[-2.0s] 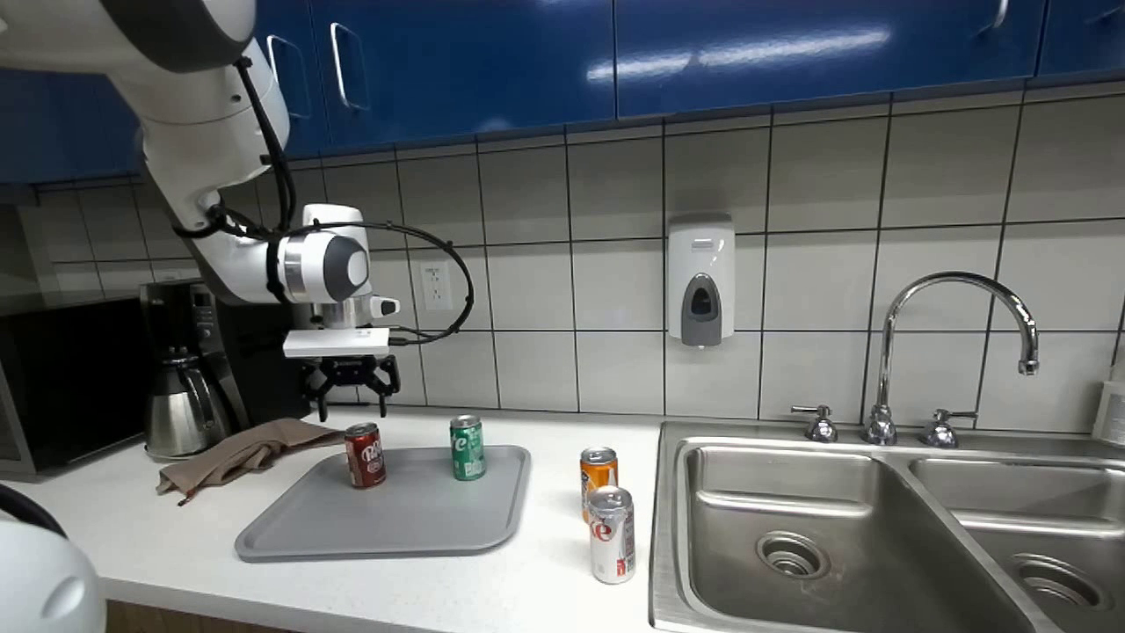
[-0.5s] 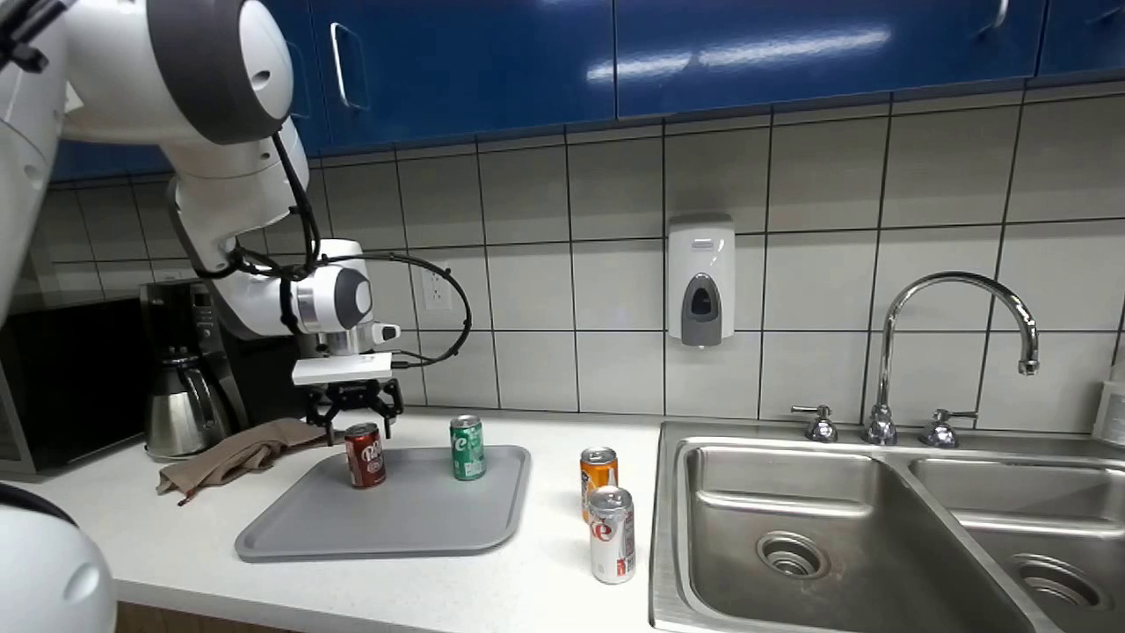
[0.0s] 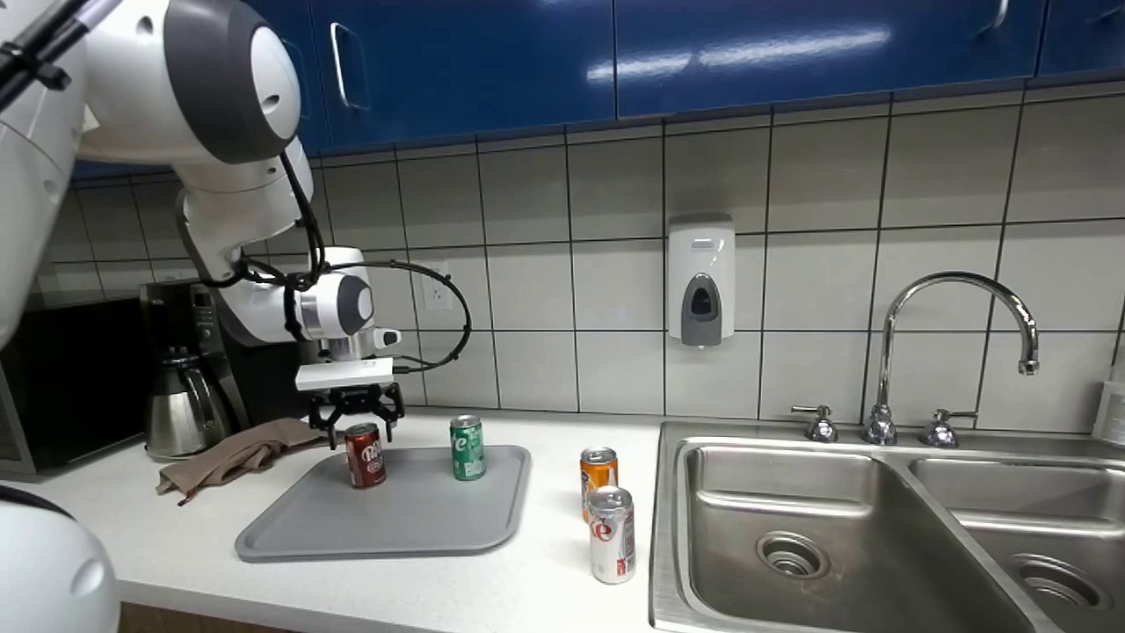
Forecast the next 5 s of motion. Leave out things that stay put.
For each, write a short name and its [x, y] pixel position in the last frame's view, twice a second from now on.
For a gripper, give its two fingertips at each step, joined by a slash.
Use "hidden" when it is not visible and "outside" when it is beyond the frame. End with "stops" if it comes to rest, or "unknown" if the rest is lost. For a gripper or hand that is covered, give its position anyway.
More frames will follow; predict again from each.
red soda can: [364, 455] [364, 455] [364, 455] [367, 444] [372, 430] [378, 418] [384, 418] [387, 416] [390, 420] stops
gripper: [389, 439]/[337, 447] [390, 444]/[339, 453] [383, 448]/[349, 454] [384, 448]/[351, 454] [390, 429]/[358, 434] [395, 413]/[364, 418] [402, 414]/[372, 418] [405, 413]/[375, 417] [407, 416]/[378, 419] stops

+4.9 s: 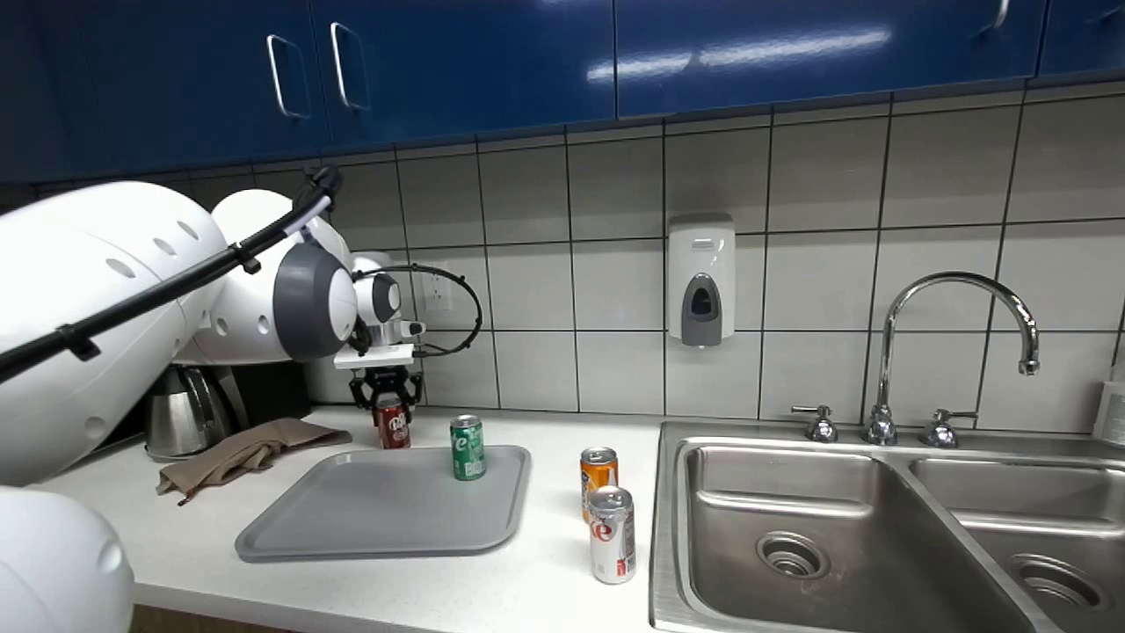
gripper: [409, 421]/[381, 425] [416, 414]/[374, 419] [417, 406]/[374, 411] [416, 393]/[374, 398] [417, 386]/[374, 392] [415, 384]/[372, 390] [420, 392]/[375, 399] [438, 395]/[391, 403] [468, 401]/[421, 408] [481, 421]/[435, 427] [485, 421]/[439, 427]

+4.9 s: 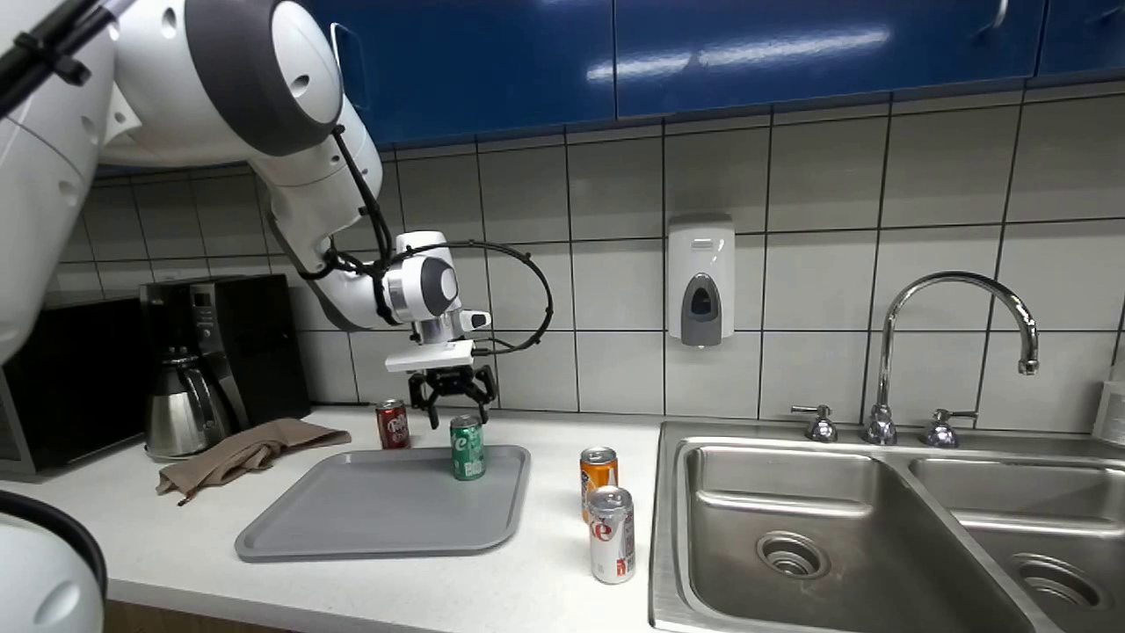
gripper: [484, 422]/[438, 428] [487, 428]/[441, 434] [490, 437]/[445, 443] [491, 436]/[446, 443] [491, 437]/[445, 443] [491, 437]/[445, 443] [491, 438]/[445, 444] [491, 438]/[445, 444] [491, 440]/[445, 447] stops

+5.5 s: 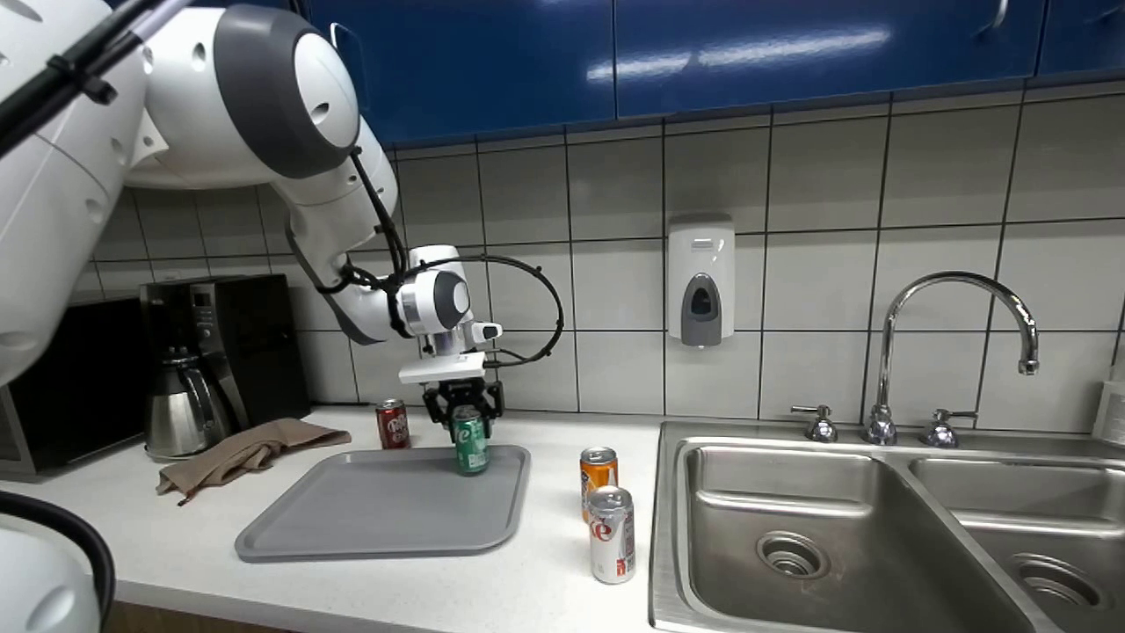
green soda can: [469, 441] [490, 427] [518, 424] [545, 425] [557, 432] [559, 443] [562, 449] stops
gripper: [489, 438]/[458, 442] [508, 424]/[477, 428] [536, 422]/[506, 426] [566, 424]/[535, 427] [579, 432]/[547, 434] [580, 443]/[548, 445] [580, 449]/[548, 451] [585, 443]/[538, 446] [587, 424]/[541, 428] [594, 410]/[547, 414] [590, 403]/[542, 408]

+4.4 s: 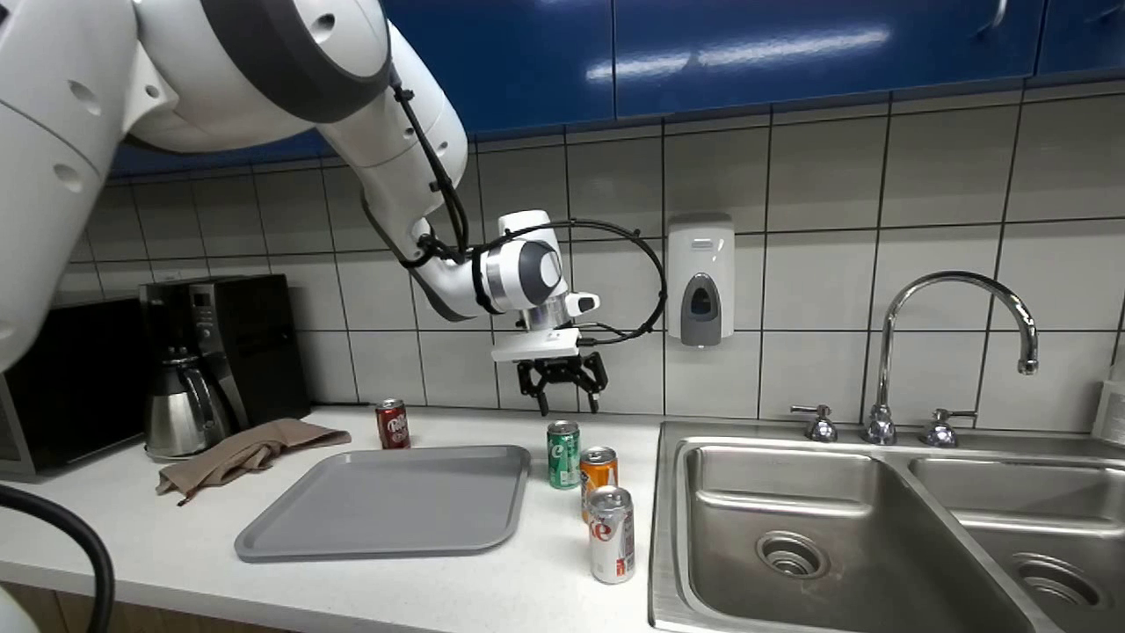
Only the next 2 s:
gripper: [594, 412]/[548, 416] [590, 404]/[543, 408] [581, 403]/[531, 410] [561, 416]/[509, 422] [540, 436]/[486, 439]

